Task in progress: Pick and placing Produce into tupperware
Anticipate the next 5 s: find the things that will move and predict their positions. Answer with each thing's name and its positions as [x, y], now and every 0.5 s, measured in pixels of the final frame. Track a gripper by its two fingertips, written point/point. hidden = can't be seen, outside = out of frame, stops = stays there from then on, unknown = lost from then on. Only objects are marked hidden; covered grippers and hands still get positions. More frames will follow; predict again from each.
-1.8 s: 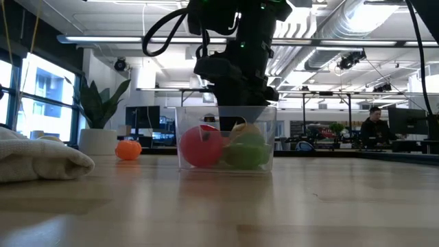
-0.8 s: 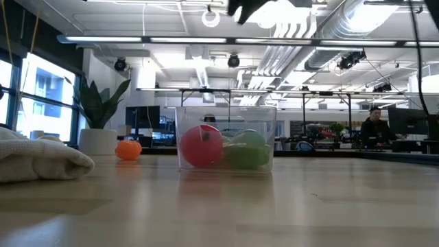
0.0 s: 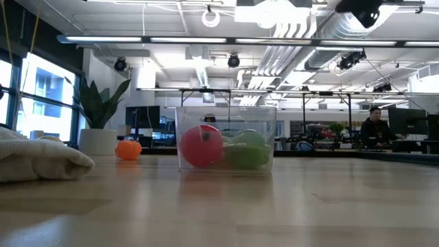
robot's left gripper: outside outside outside outside outside outside outside [121, 7]/[120, 7] [141, 76]/[140, 75] [134, 109]/[135, 109] [139, 109]/[140, 108]
robot's right gripper: [336, 6]/[335, 7] outside [342, 28]/[342, 28] [346, 42]/[346, 42] stops

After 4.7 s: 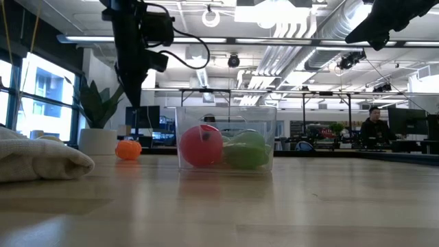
small orange pumpkin: [128, 150] [128, 150] [128, 150] [128, 150] [128, 150] [128, 150] [128, 150] [126, 150] [131, 145] [165, 100] [215, 33]
robot's left gripper: [136, 109]/[137, 108] [136, 112]/[136, 110] [130, 130]/[129, 128] [132, 146]/[131, 144] [131, 155]/[129, 153] [133, 155]/[131, 154] [132, 155]/[131, 154] [130, 155]/[128, 154] [133, 153]/[130, 152] [171, 108]/[166, 101] [225, 40]/[214, 32]

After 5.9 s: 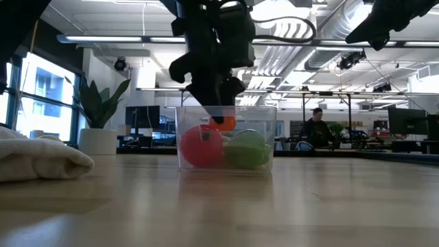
small orange pumpkin: [222, 120] [219, 128] [220, 130] [219, 131] [218, 131] stops
robot's left gripper: [233, 124]/[222, 123] [231, 131]/[219, 130] [231, 134]/[219, 134] [231, 134]/[219, 134] [232, 134]/[219, 133] [231, 130]/[216, 128] [227, 107]/[213, 104] [183, 67]/[170, 64] [127, 79]/[108, 75] [82, 113]/[54, 109] [71, 133]/[48, 127]

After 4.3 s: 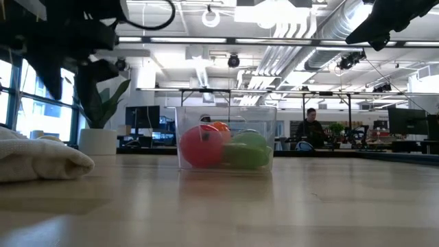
yellow lemon: [49, 149] [49, 149] [49, 149] [49, 149] [49, 149] [49, 149] [51, 149] [57, 146] [68, 139] [79, 132] [133, 102]
robot's left gripper: [88, 104]/[62, 97] [73, 124]/[47, 119] [68, 141]/[45, 135] [64, 141]/[36, 134] [65, 146]/[31, 139] [64, 158]/[29, 150] [66, 159]/[33, 152] [61, 158]/[37, 152] [62, 158]/[40, 153] [76, 151]/[57, 147] [147, 94]/[135, 91]

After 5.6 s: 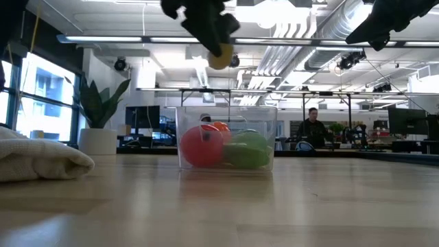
yellow lemon: [220, 56] [243, 87] [249, 104] [253, 118] [254, 128] [255, 131] stops
robot's left gripper: [229, 59]/[219, 56] [255, 91]/[242, 88] [261, 116]/[247, 116] [265, 123]/[251, 124] [264, 133]/[250, 134] [266, 133]/[249, 134] [265, 126]/[248, 127] [253, 66]/[237, 63] [194, 51]/[182, 49] [157, 20]/[149, 15] [128, 11]/[127, 10]

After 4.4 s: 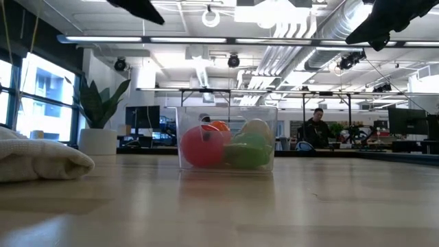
robot's left gripper: [166, 26]/[158, 22] [130, 9]/[129, 7] [117, 12]/[116, 12] [101, 12]/[101, 12] [98, 22]/[98, 22] [98, 22]/[97, 22] [98, 23]/[97, 23] [98, 23]/[97, 23] [99, 27]/[98, 27] stops
robot's right gripper: [347, 43]/[347, 43] [347, 43]/[347, 43] [347, 43]/[347, 43] [347, 43]/[347, 43] [347, 43]/[347, 43] [347, 43]/[347, 43] [332, 12]/[332, 12] outside outside outside [344, 64]/[344, 64]

